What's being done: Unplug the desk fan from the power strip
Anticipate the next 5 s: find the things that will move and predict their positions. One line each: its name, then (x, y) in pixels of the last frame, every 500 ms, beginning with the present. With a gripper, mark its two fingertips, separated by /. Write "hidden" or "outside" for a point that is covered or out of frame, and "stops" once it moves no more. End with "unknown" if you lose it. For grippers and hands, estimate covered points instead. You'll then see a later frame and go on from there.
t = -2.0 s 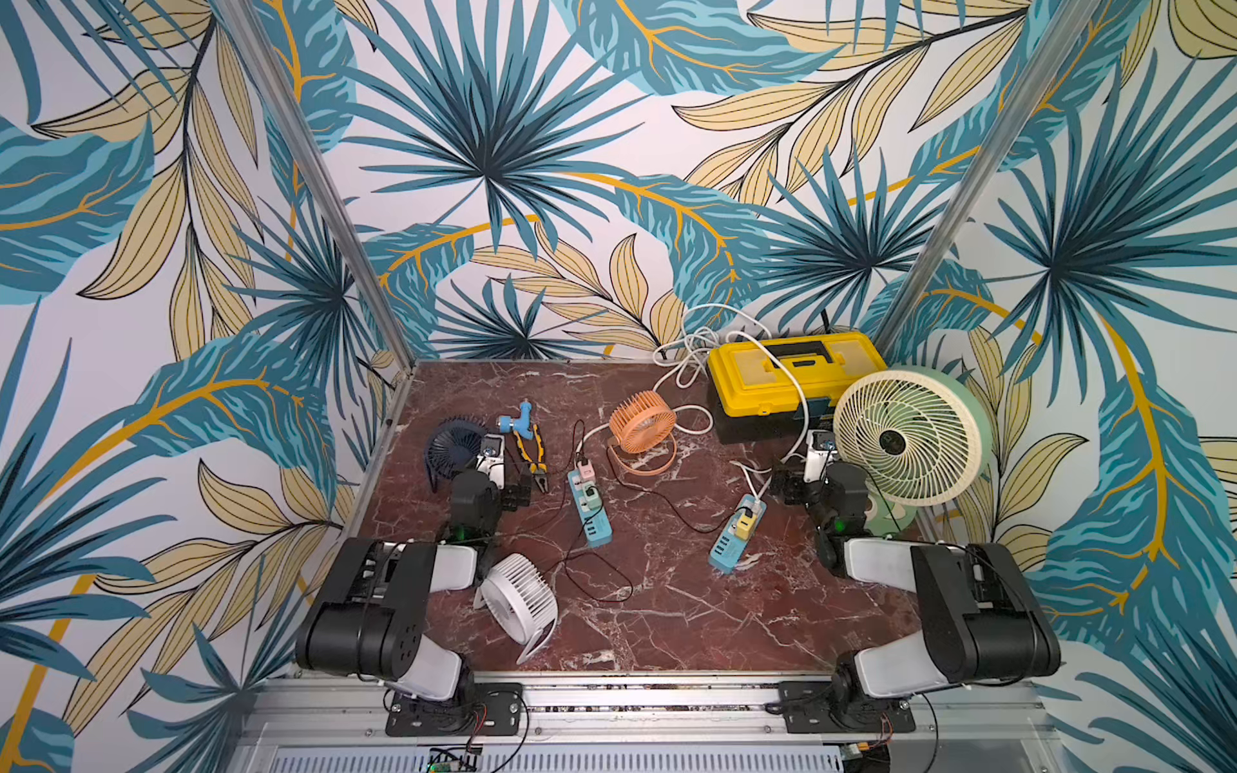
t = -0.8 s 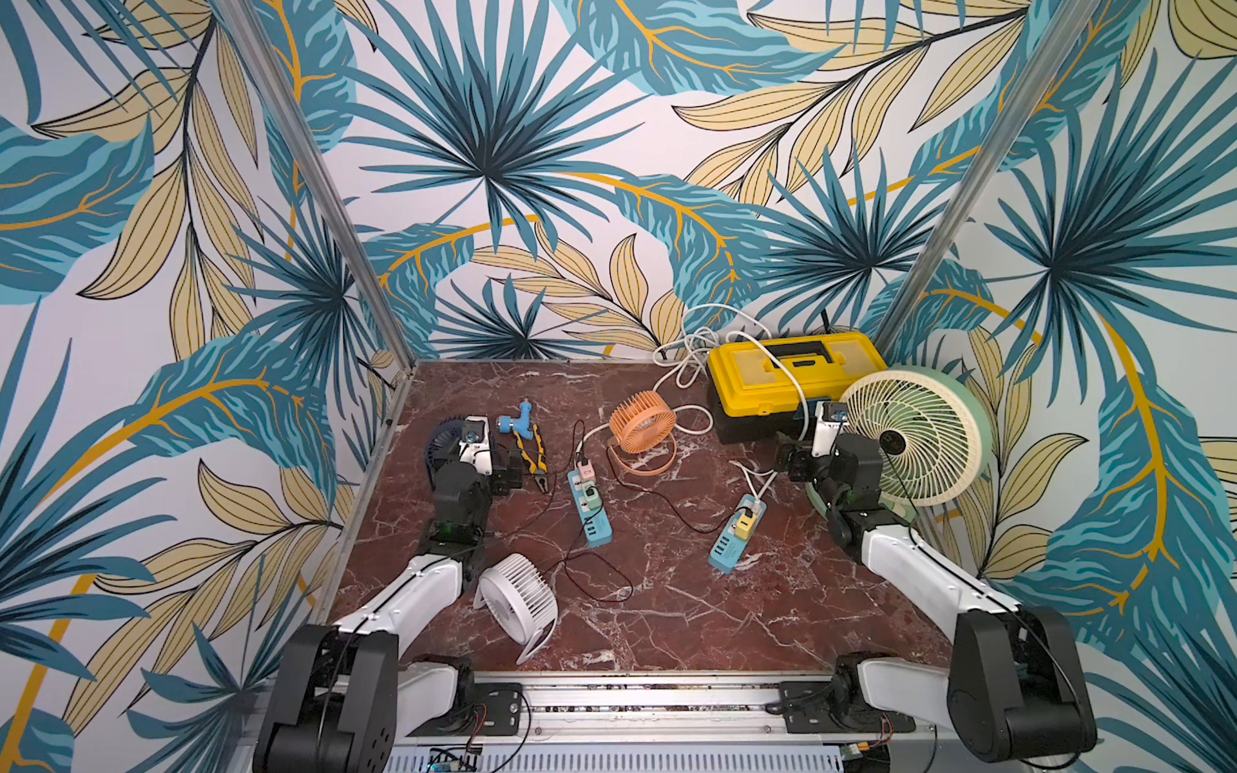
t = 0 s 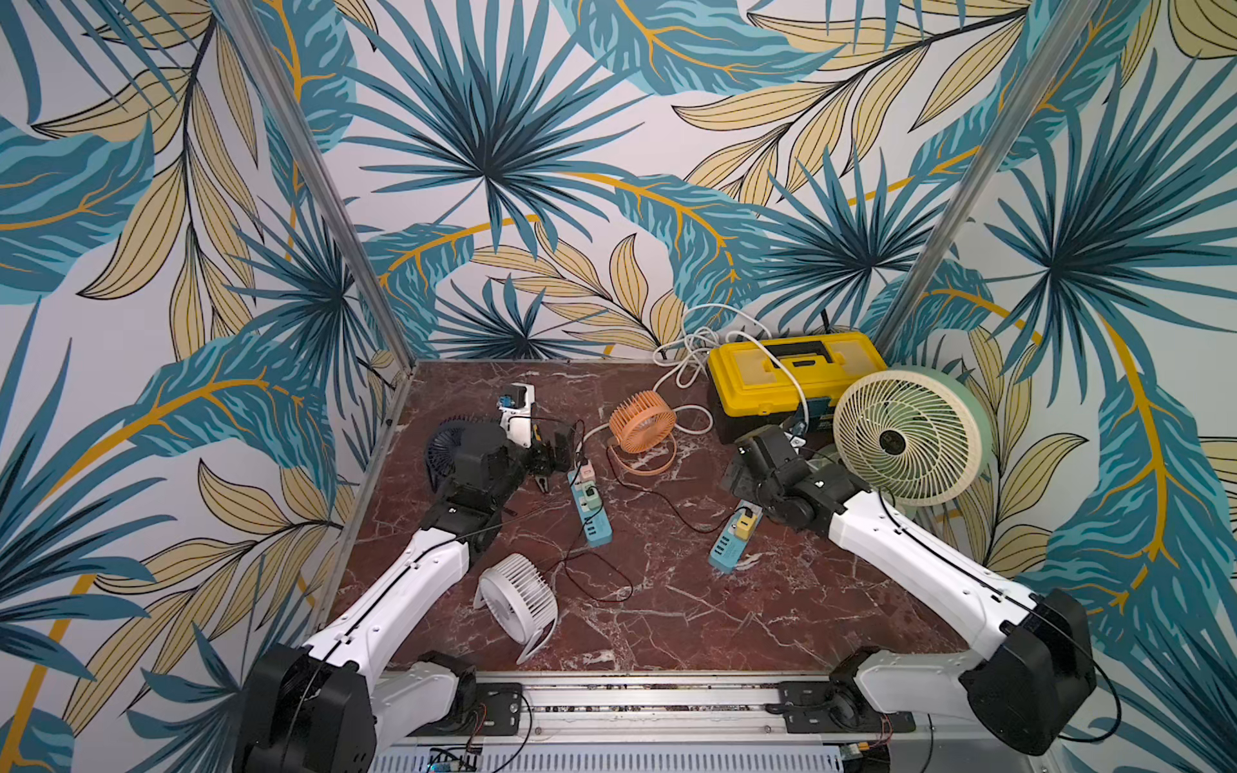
left gripper: (555, 456)/(568, 464) (589, 462)/(590, 479) (630, 462)/(626, 483) (649, 468)/(643, 491) (674, 470)/(667, 493) (711, 489)/(700, 510) (731, 508)/(719, 531) (736, 510)/(725, 531) stops
right gripper: (731, 487)/(748, 479) (727, 518)/(746, 510) (729, 533)/(752, 522) stops

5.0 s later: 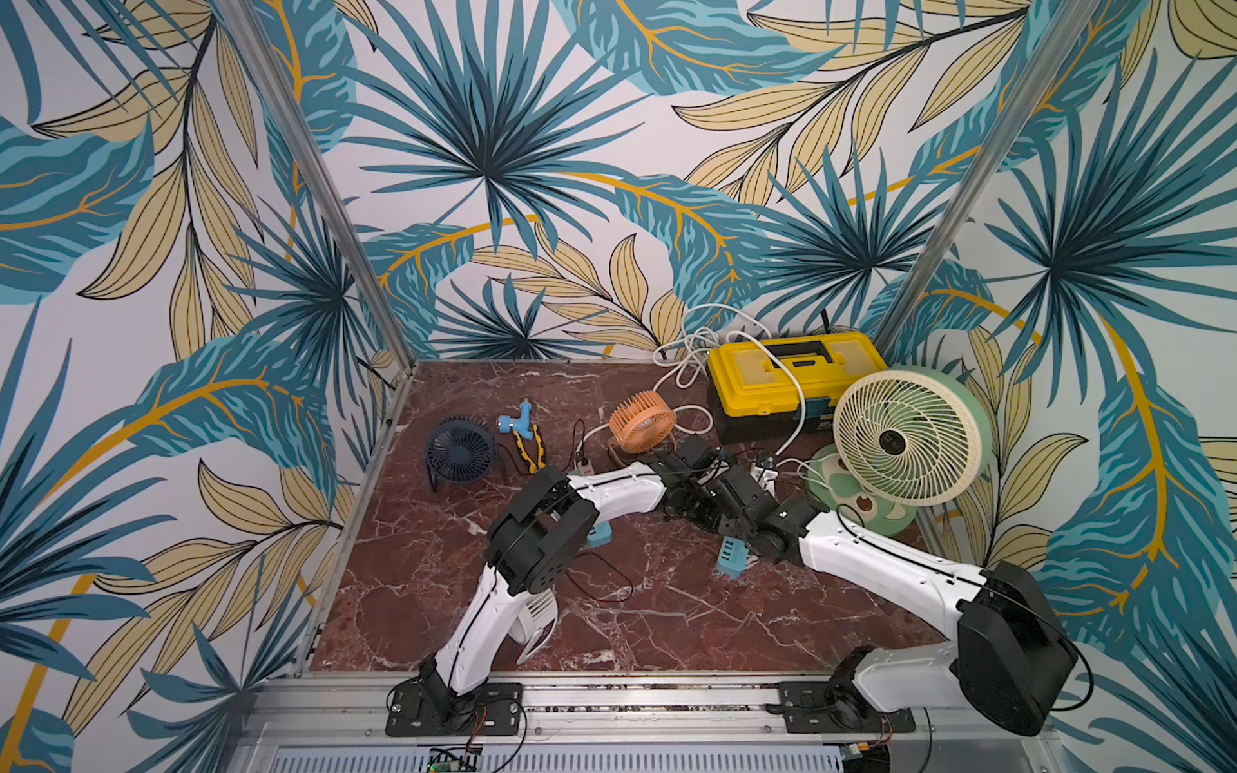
left gripper: (740, 516)/(731, 533) (730, 496)/(720, 514) (708, 454)/(698, 471) (709, 454)/(699, 472) (712, 464)/(700, 483) (727, 486)/(714, 506) (735, 505)/(724, 523) stops
right gripper: (729, 531)/(748, 526) (712, 530)/(730, 522) (682, 536)/(695, 523) (672, 540)/(685, 525) (702, 526)/(712, 507) (735, 515)/(752, 505) stops

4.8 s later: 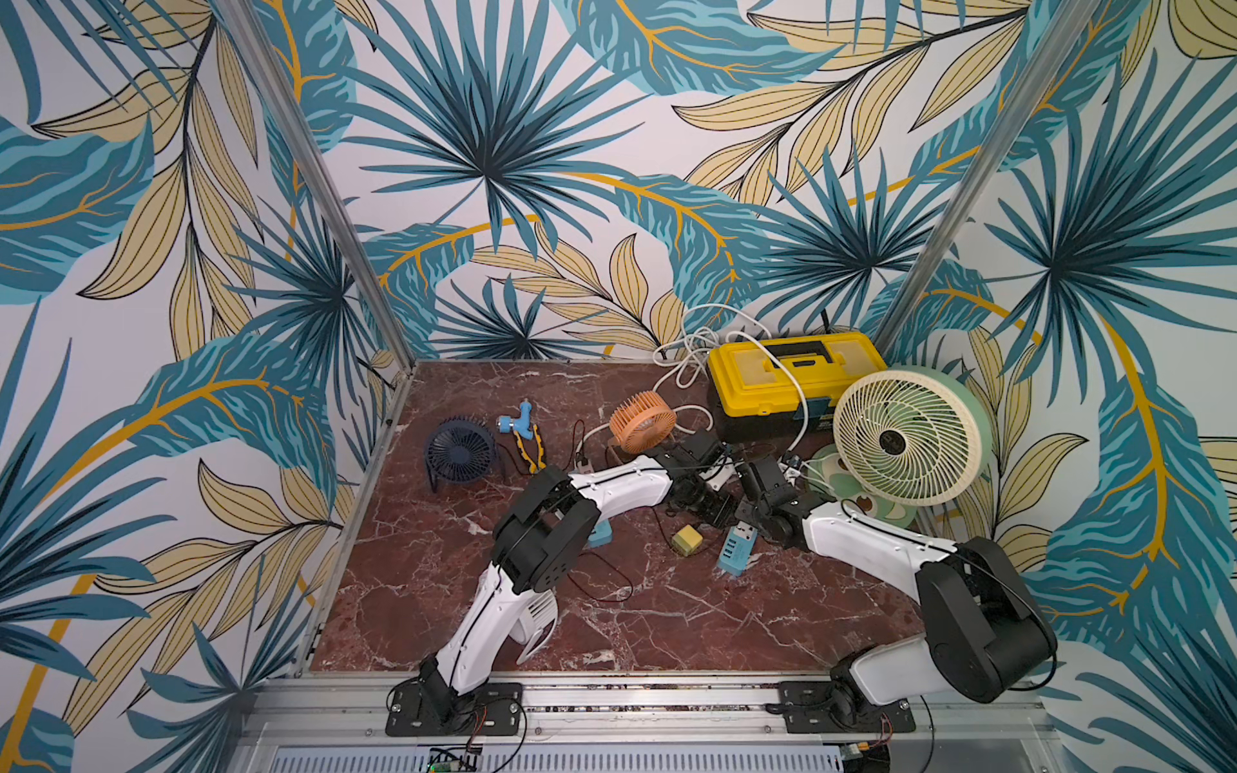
left gripper: (740, 508)/(729, 526) (738, 508)/(727, 526) (742, 508)/(731, 526) (744, 504)/(733, 522) (729, 505)/(718, 522) (713, 506)/(703, 522) (723, 508)/(714, 523) (733, 510)/(725, 524) (738, 513)/(728, 524) stops

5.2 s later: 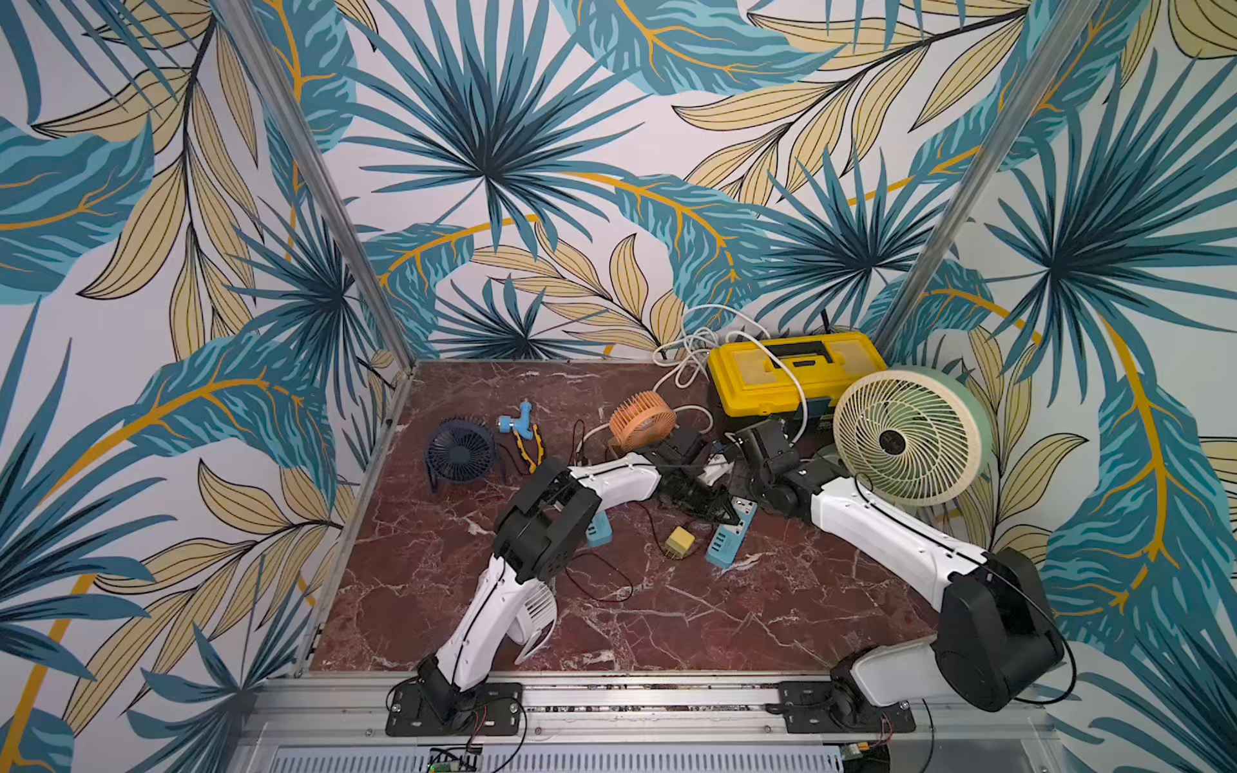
left gripper: (740, 516)/(731, 526) (723, 487)/(711, 504) (707, 462)/(696, 481) (646, 468)/(636, 489) (582, 487)/(573, 507) (553, 499)/(545, 518) (561, 498)/(552, 516) (571, 500)/(561, 516) (578, 497)/(570, 512) (586, 493)/(580, 509) (588, 491)/(583, 506)
right gripper: (735, 489)/(748, 483) (727, 483)/(740, 477) (717, 483)/(731, 477) (715, 475)/(733, 470) (654, 483)/(671, 474) (576, 502)/(597, 497) (577, 505)/(598, 499) (578, 506)/(599, 500) (580, 504)/(601, 498) (581, 501)/(603, 495) (595, 497)/(615, 490)

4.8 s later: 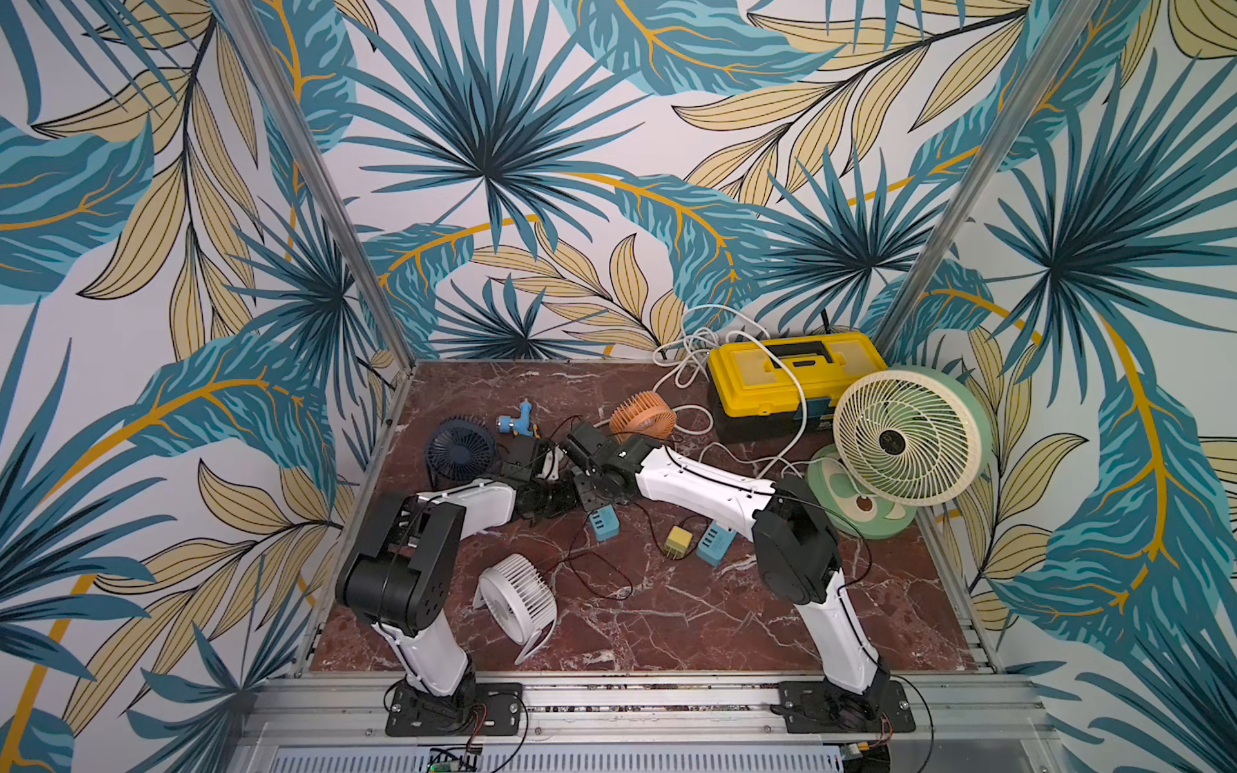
green plug adapter: hidden (617, 489) (610, 526) (604, 546) (597, 558) (602, 560) stops
left gripper: (588, 493)/(582, 508) (588, 489)/(584, 504) (582, 471)/(576, 489) (580, 466)/(574, 485) (580, 466)/(574, 485) (581, 472)/(575, 489) (583, 480)/(576, 495) stops
right gripper: (584, 499)/(605, 493) (607, 495)/(626, 487) (602, 525)/(620, 531) (596, 543)/(613, 554) (589, 555)/(608, 566) (595, 536)/(616, 549) (596, 496)/(618, 495) (588, 482)/(611, 476) (582, 477)/(604, 472) stops

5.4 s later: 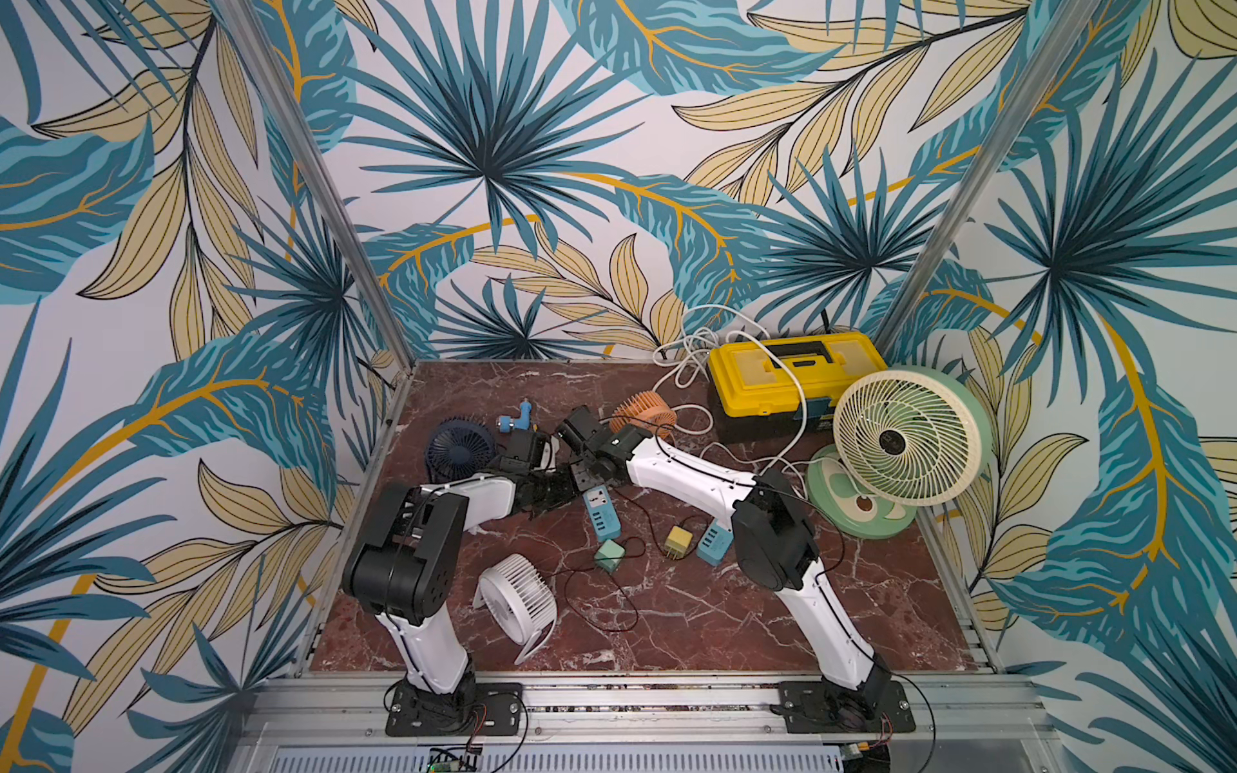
pink plug adapter: hidden hidden (593, 474) (585, 490) (566, 513) (564, 531) stops
left gripper: (588, 479)/(582, 495) (589, 481)/(583, 497) (585, 477)/(579, 493) (567, 446)/(560, 466) (543, 447)/(535, 466) (543, 449)/(535, 468) (541, 450)/(534, 470) (526, 462)/(537, 466) (520, 472)/(534, 476) (520, 491)/(535, 493) (530, 501)/(543, 502)
right gripper: (582, 477)/(601, 472) (584, 477)/(603, 471) (583, 477)/(603, 473) (579, 488)/(596, 498) (558, 509)/(575, 519) (555, 522)/(574, 532) (572, 497)/(591, 508) (673, 460)/(682, 475) (752, 470)/(766, 477) (783, 487)/(796, 487) (767, 485)/(781, 485)

